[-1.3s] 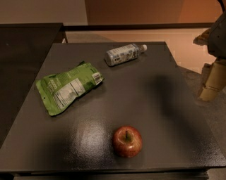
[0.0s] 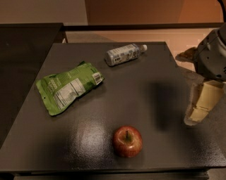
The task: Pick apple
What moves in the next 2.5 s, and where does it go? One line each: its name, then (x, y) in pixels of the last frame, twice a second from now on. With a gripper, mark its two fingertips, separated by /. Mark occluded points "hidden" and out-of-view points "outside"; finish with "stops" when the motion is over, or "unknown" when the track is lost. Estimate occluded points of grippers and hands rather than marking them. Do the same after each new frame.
robot gripper: (176, 58)/(188, 123) (159, 74)/(173, 143) (142, 89)/(159, 162) (127, 103)/(146, 177) (120, 119)/(137, 177) (119, 125)/(128, 167)

